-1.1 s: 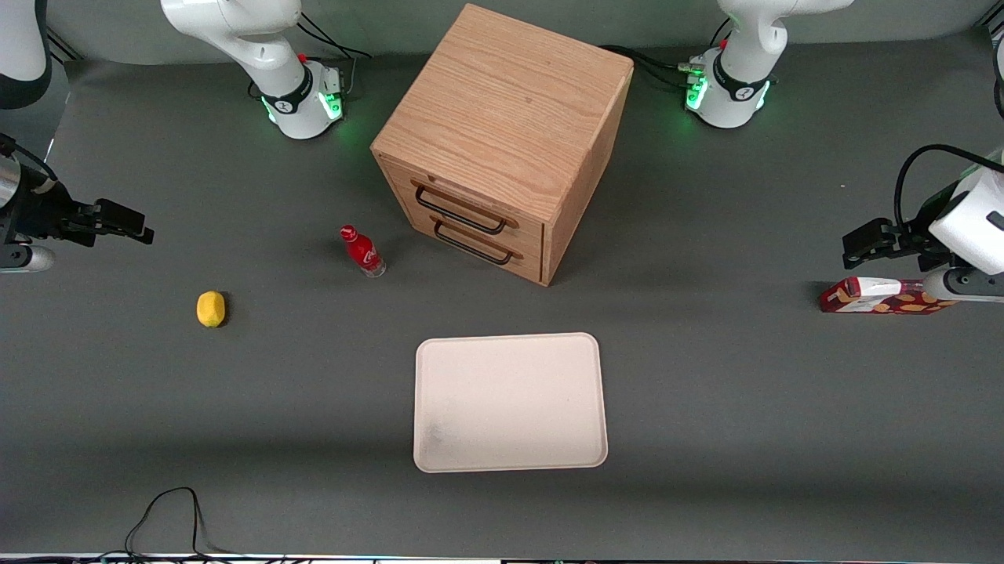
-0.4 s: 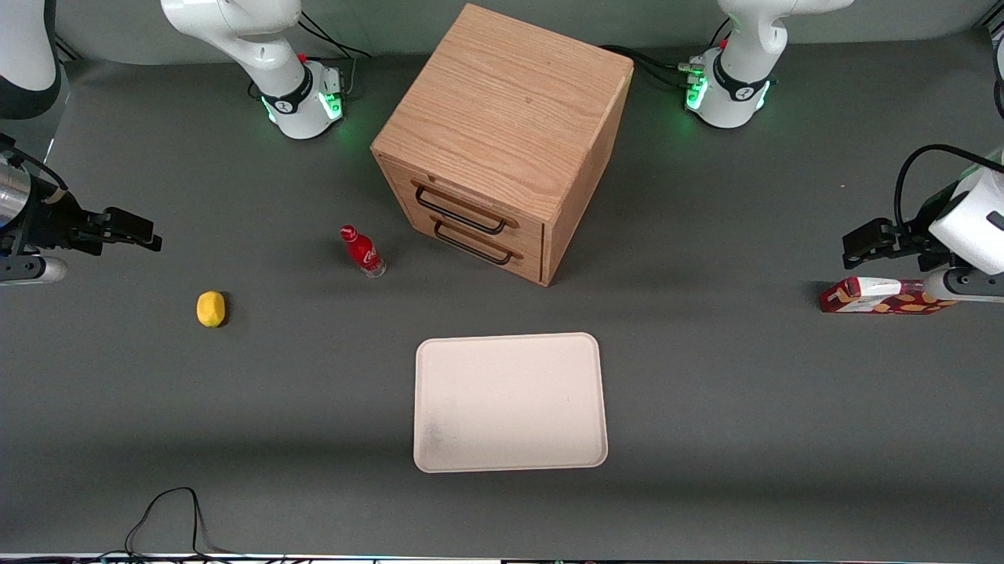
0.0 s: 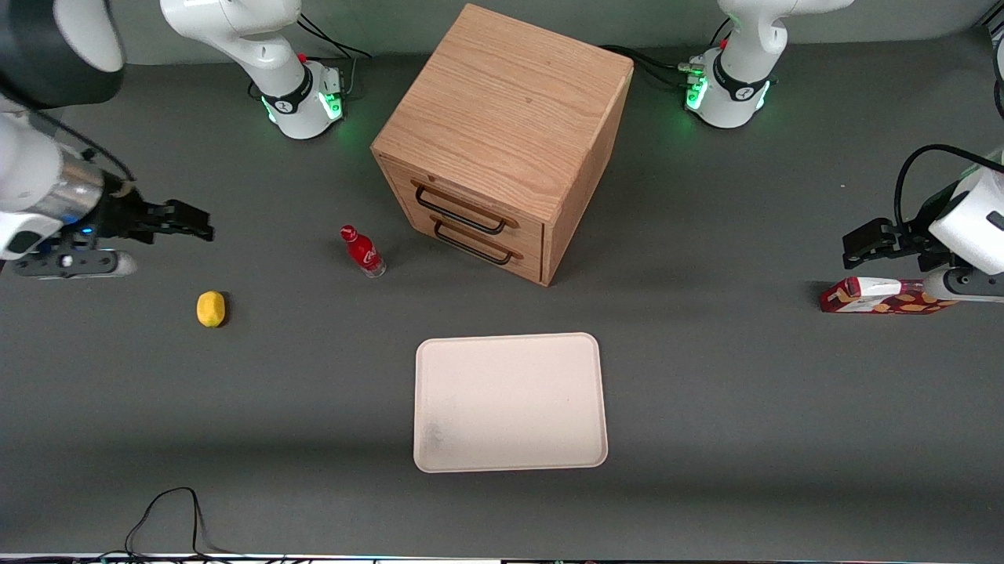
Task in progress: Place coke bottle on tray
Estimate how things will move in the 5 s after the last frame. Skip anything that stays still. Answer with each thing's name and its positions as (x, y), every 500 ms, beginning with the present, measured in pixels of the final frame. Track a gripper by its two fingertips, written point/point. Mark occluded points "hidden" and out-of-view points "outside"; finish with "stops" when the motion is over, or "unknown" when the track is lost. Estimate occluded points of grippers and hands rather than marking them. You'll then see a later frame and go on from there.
red coke bottle: (362, 252) (362, 252) (362, 252) (362, 252) (362, 252) (362, 252) (362, 252) (362, 252) (355, 250) (346, 248) (301, 254)
gripper: (155, 238)/(210, 236) (241, 208)/(296, 212) (269, 186)/(322, 190) (300, 203)/(347, 206) (316, 219)/(360, 222) (328, 231)/(370, 234) (330, 233)/(371, 235) (337, 236)/(366, 237) (345, 237)/(359, 238) (326, 230)/(341, 232) (262, 224)/(280, 227)

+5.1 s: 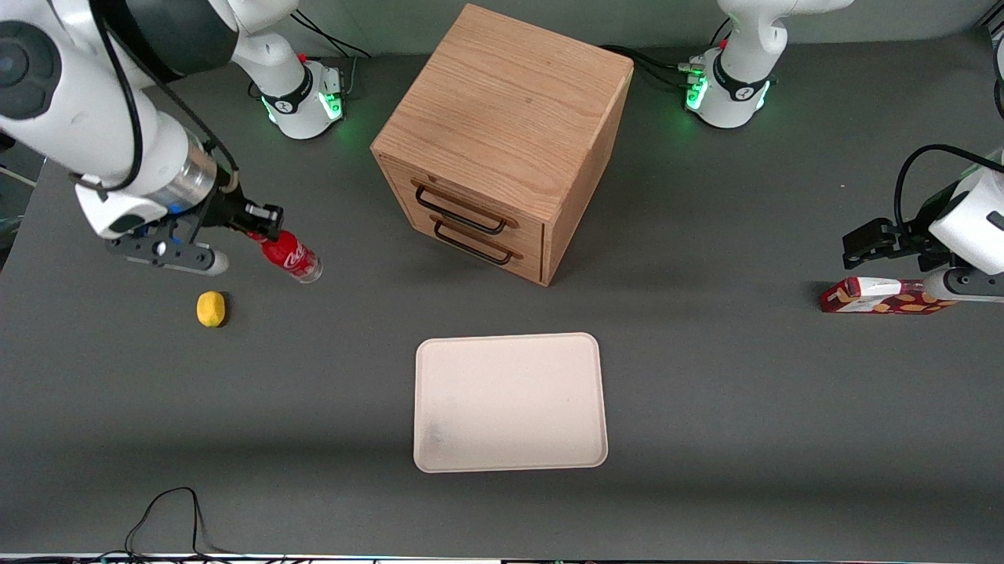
red coke bottle: (289, 255) (327, 332) (365, 399) (397, 419) (420, 423) (429, 426) (433, 431) stops
gripper: (256, 235)/(275, 238) (279, 315)/(298, 319) (341, 385)/(358, 389) (380, 406)/(397, 409) (403, 405)/(419, 408) (409, 410)/(425, 412) (406, 409)/(436, 413) (397, 405)/(445, 412) (370, 375)/(421, 384) (289, 308)/(342, 311) (195, 243)/(246, 244)

